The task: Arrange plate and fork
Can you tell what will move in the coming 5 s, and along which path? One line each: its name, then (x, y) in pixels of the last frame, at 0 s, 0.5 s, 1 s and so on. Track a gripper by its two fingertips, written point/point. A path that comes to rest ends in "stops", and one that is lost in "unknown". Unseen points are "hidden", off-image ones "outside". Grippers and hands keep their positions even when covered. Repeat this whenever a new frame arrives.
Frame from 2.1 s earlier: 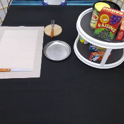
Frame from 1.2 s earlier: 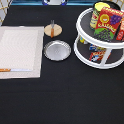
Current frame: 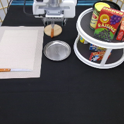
round metal plate: (57, 50) (57, 50) (57, 50) (57, 50) (56, 50) (54, 50) (49, 50) (43, 50) (37, 50) (31, 50) (24, 49)
gripper: (47, 25)/(62, 25) (47, 35)/(61, 36) (49, 43)/(62, 43) (50, 49)/(63, 49) (50, 51)/(63, 51) (46, 52)/(58, 51) (41, 51)/(53, 51) (35, 50)/(47, 51) (29, 50)/(42, 51) (22, 49)/(35, 51) (15, 48)/(28, 51)

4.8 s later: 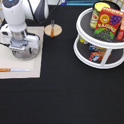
round metal plate: (26, 49) (21, 49) (17, 49) (13, 48) stops
gripper: (18, 48)/(30, 51) (12, 48)/(24, 50) (8, 47)/(21, 50) (4, 45)/(17, 49) (6, 43)/(19, 47) (13, 33)/(27, 36) (23, 23)/(36, 25) (35, 21)/(48, 22) (45, 24)/(57, 24) (47, 31)/(58, 30) (47, 32)/(58, 31)

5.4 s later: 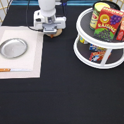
fork with wooden handle: (52, 29) (52, 29) (49, 27) (41, 22) (39, 22) (39, 22) (39, 23) (37, 24) (31, 25) (25, 27) (22, 29)
gripper: (46, 32)/(55, 32) (50, 33)/(52, 33) (47, 31)/(49, 31) (38, 26)/(40, 26) (35, 25)/(37, 25) (35, 25)/(37, 25) (36, 25)/(36, 26) (33, 25)/(33, 26) (26, 26)/(26, 27) (21, 28)/(21, 29) (18, 29)/(18, 30)

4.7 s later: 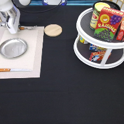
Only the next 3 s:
fork with wooden handle: (23, 28) (21, 30) (22, 31) (20, 31) (20, 31) (22, 32) (22, 32)
gripper: (20, 28)/(19, 30) (18, 30)/(17, 31) (19, 31)/(18, 33) (17, 30)/(16, 32) (17, 31)/(17, 33) (16, 27)/(15, 32) (13, 17)/(14, 26)

